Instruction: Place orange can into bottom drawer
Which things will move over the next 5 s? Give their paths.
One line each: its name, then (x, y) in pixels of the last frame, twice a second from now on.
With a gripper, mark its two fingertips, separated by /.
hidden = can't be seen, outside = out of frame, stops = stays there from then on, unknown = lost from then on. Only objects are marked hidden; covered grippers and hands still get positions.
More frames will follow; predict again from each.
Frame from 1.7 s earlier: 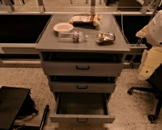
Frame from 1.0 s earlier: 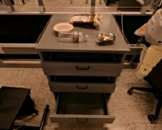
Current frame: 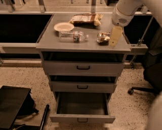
orange can: (106, 38) (106, 38) (106, 38) (106, 37) (106, 37) (105, 39) (109, 35) (119, 26) (121, 18) (120, 21) (120, 38)
robot gripper with yellow fingers: (111, 47)/(112, 22) (105, 46)/(107, 25) (104, 48)/(106, 29) (102, 50)/(104, 32) (102, 49)/(104, 33) (102, 47)/(104, 36) (106, 42)/(108, 32) (114, 34)/(117, 24) (115, 29)/(119, 16) (112, 33)/(117, 18) (113, 51)/(118, 33)

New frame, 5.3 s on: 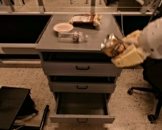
orange can: (120, 50) (125, 85) (121, 96) (116, 94) (107, 88) (100, 84) (100, 84) (101, 96) (100, 108) (101, 109) (99, 107)
robot gripper with yellow fingers: (114, 62)/(118, 43) (120, 96)/(124, 77) (117, 106)/(121, 89) (113, 103)/(117, 87) (105, 96)/(108, 83) (98, 90)/(101, 80) (98, 91)/(101, 80) (99, 102)/(102, 92) (97, 114)/(101, 105) (98, 115)/(102, 106) (96, 112)/(100, 104)

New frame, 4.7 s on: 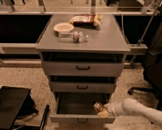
orange can: (101, 109) (98, 105) (94, 101) (93, 98) (93, 99) (93, 106) (94, 110) (94, 112) (93, 112) stops
gray drawer with black handle: (82, 107) (82, 107) (82, 107) (82, 107) (82, 107) (82, 107) (82, 110) (83, 112) stops
robot gripper with yellow fingers: (98, 115)/(102, 107) (95, 110)/(98, 103) (92, 106)/(95, 99) (90, 102)/(93, 95) (91, 103)/(94, 96) (91, 110)/(94, 104) (92, 114)/(94, 108) (92, 116)/(94, 110) (91, 116)/(95, 110) (91, 117)/(95, 109) (90, 117)/(95, 109)

